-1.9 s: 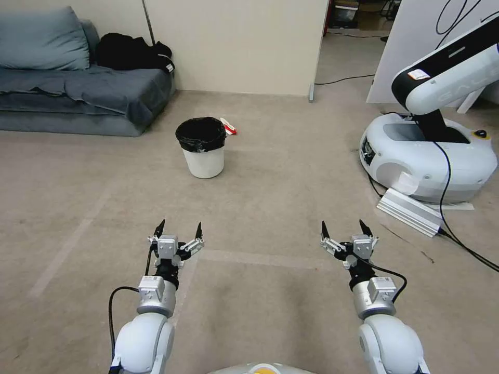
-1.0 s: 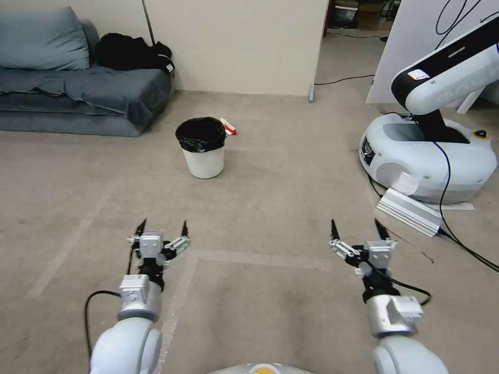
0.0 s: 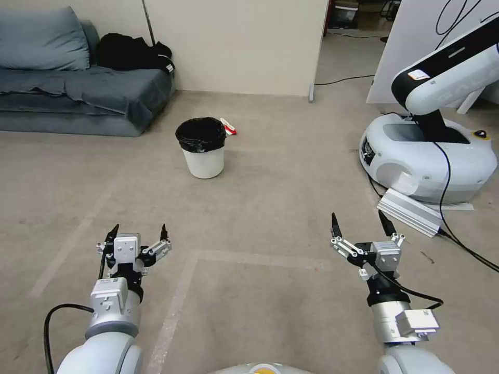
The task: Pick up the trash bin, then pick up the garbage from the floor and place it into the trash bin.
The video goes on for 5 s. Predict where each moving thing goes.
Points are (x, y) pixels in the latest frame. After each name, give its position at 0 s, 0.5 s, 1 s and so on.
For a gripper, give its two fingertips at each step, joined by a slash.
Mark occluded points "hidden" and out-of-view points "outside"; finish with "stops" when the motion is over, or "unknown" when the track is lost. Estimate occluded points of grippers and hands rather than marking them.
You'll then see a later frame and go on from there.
white trash bin with black liner: (201, 147) (198, 156) (195, 164) (191, 179) (186, 197) (180, 217) (174, 240) (168, 260) stops
red and white paper wrapper: (228, 126) (226, 132) (225, 139) (225, 148) (223, 160) (222, 172) (220, 185) (219, 197) stops
robot's left gripper: (118, 227)/(164, 225) (119, 227)/(165, 226) (120, 227)/(165, 225) (119, 227)/(164, 225) (119, 227)/(164, 225) (119, 227)/(164, 225) (118, 227)/(163, 225) (117, 226)/(163, 224) (97, 220)/(145, 215) (92, 230)/(136, 222) (105, 250)/(143, 242)
robot's right gripper: (379, 213)/(334, 216) (378, 214)/(333, 217) (376, 214)/(332, 217) (375, 214)/(331, 217) (374, 214)/(331, 218) (373, 214)/(330, 218) (373, 215)/(330, 219) (372, 213)/(328, 218) (373, 211)/(329, 217) (372, 213)/(328, 220) (369, 215)/(325, 223)

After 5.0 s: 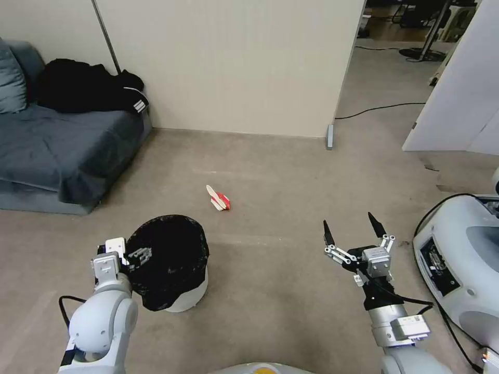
white trash bin with black liner: (167, 263) (167, 263) (167, 263) (163, 263) (160, 262) (165, 260) (172, 253) (178, 255) (178, 262) (177, 260) (176, 258)
red and white paper wrapper: (218, 199) (218, 199) (218, 199) (218, 199) (219, 199) (220, 199) (219, 199) (218, 199) (218, 201) (217, 207) (216, 214)
robot's left gripper: (105, 250)/(143, 242) (101, 265)/(139, 256) (112, 269)/(140, 261) (117, 268)/(123, 266) (117, 271)/(121, 270) (124, 273)/(126, 272) (130, 234)/(130, 234) (134, 239)/(135, 239) (131, 244)/(132, 244) (132, 241)/(133, 241) (129, 239)/(130, 239)
robot's right gripper: (369, 215)/(325, 223) (367, 217)/(324, 225) (365, 219)/(323, 228) (364, 220)/(322, 229) (364, 220)/(322, 229) (366, 218)/(323, 227) (365, 210)/(321, 219) (371, 203)/(324, 211) (367, 206)/(321, 214) stops

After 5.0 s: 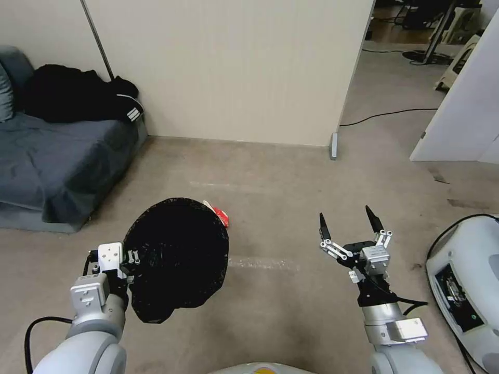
red and white paper wrapper: (216, 214) hidden hidden hidden (223, 245) (232, 243) (242, 242) stops
robot's right gripper: (366, 209)/(322, 216) (367, 208)/(322, 216) (367, 208)/(322, 216) (366, 206)/(321, 215) (365, 207)/(320, 215) (364, 207)/(320, 216) (364, 207)/(319, 217) (362, 200)/(318, 209) (334, 193)/(297, 205) (273, 219)/(246, 234) (251, 233)/(229, 250)

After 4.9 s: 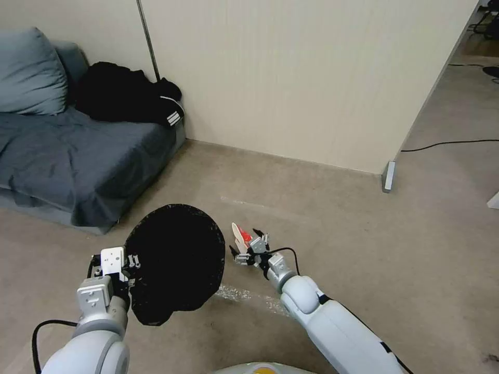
white trash bin with black liner: (175, 263) (175, 268) (176, 269) (177, 268) (178, 268) (179, 267) (180, 267) (181, 267) (184, 267) stops
red and white paper wrapper: (244, 242) (244, 242) (244, 241) (243, 242) (235, 225) (223, 196) (210, 181) (193, 220) (186, 246) (182, 265) (182, 269)
robot's left gripper: (129, 244)/(130, 244) (131, 250)/(131, 250) (130, 251)/(131, 251) (131, 250)/(132, 250) (133, 249)/(134, 249) (133, 247)/(134, 247) (136, 249)/(137, 248) (138, 248)/(139, 248) (140, 249)/(141, 249) stops
robot's right gripper: (253, 229)/(231, 246) (250, 235)/(230, 253) (251, 231)/(236, 245) (243, 241)/(239, 245) (248, 238)/(247, 238) (254, 202)/(254, 202) (213, 187)/(212, 187) (198, 220)/(198, 220) (192, 244)/(190, 249) (191, 240)/(176, 266) (201, 214)/(176, 252)

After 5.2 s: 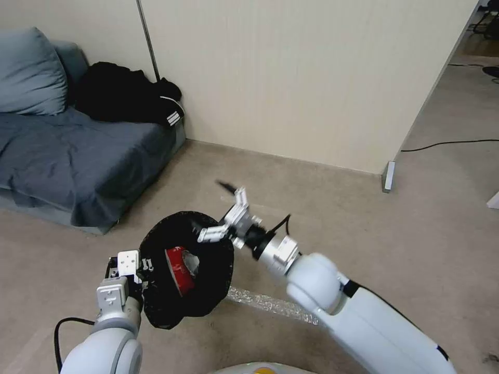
robot's right gripper: (217, 182)/(186, 214) (295, 171)/(261, 184) (306, 195)/(272, 202) (306, 195)/(273, 203) (308, 193)/(274, 201) (311, 193)/(277, 200) (312, 193)/(278, 200) (310, 191)/(276, 199) stops

